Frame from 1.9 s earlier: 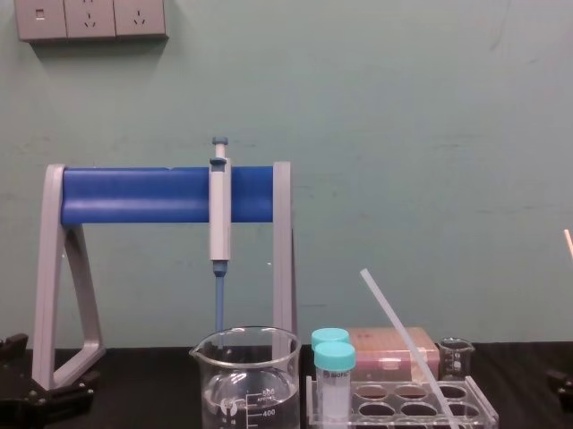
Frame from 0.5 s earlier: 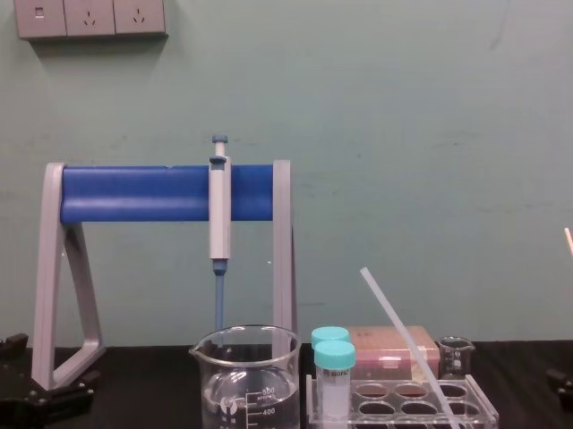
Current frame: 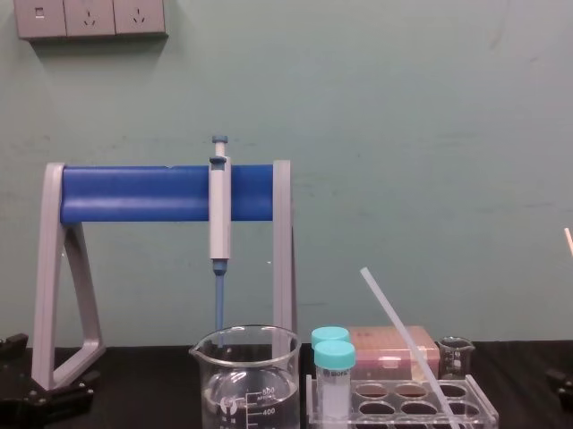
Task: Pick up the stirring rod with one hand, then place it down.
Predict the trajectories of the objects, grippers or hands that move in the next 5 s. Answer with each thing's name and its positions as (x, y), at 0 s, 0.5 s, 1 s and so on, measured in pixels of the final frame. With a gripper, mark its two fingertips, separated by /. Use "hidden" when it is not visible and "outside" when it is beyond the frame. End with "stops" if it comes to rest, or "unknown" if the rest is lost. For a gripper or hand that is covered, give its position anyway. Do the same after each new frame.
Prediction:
right black gripper: (551, 378)/(571, 336) (551, 378)/(571, 336) (544, 361)/(571, 319) (500, 325)/(552, 281) (460, 328)/(501, 282) (434, 322)/(468, 276) (412, 319)/(441, 275) (387, 324)/(414, 281) (377, 325)/(403, 282) (370, 325)/(396, 283) (365, 325)/(391, 283)

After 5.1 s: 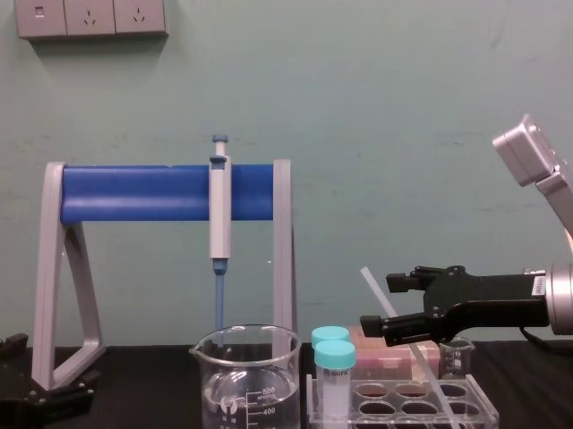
translucent white stirring rod: (415, 354) (415, 354) (415, 354) (419, 352) (422, 339) (422, 310) (428, 243) (459, 210) (491, 231) (500, 249) (500, 248)
right black gripper: (364, 325)/(390, 283) (364, 324)/(390, 283) (369, 315)/(383, 290) (376, 308)/(381, 298) (379, 293)/(383, 287) (381, 260)/(386, 255) (394, 190)/(400, 184) (433, 154)/(441, 150) (468, 170)/(477, 166) (476, 186)/(485, 183) (475, 185)/(484, 182)

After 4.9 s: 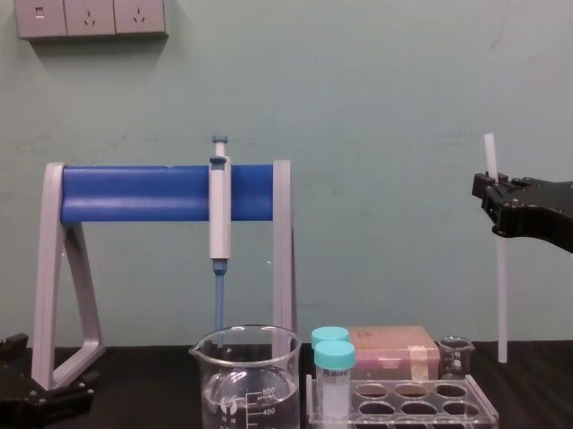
translucent white stirring rod: (500, 248) (500, 248) (500, 248) (500, 248) (500, 248) (500, 248) (499, 248) (487, 246) (457, 252) (436, 270) (428, 290)
right black gripper: (475, 185)/(484, 182) (475, 185)/(484, 182) (475, 185)/(484, 182) (475, 185)/(484, 182) (475, 185)/(484, 182) (475, 185)/(484, 182) (475, 185)/(484, 182) (462, 188)/(471, 184) (432, 196)/(440, 191) (410, 213)/(419, 209) (402, 233)/(410, 228)

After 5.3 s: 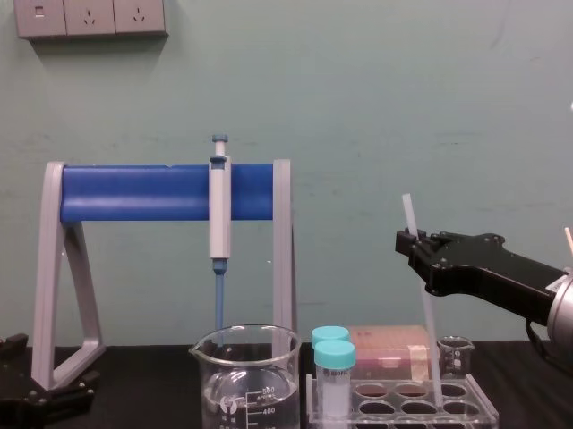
translucent white stirring rod: (426, 299) (430, 312) (433, 328) (435, 341) (436, 342) (431, 344) (421, 349) (416, 352) stops
right black gripper: (399, 243)/(407, 239) (401, 255)/(410, 252) (403, 272)/(411, 268) (405, 284)/(413, 280) (406, 285)/(414, 282) (400, 286)/(416, 277) (388, 290)/(426, 271) (381, 294)/(432, 268) (386, 280)/(440, 254) (409, 271)/(468, 247) (445, 301)/(509, 280)

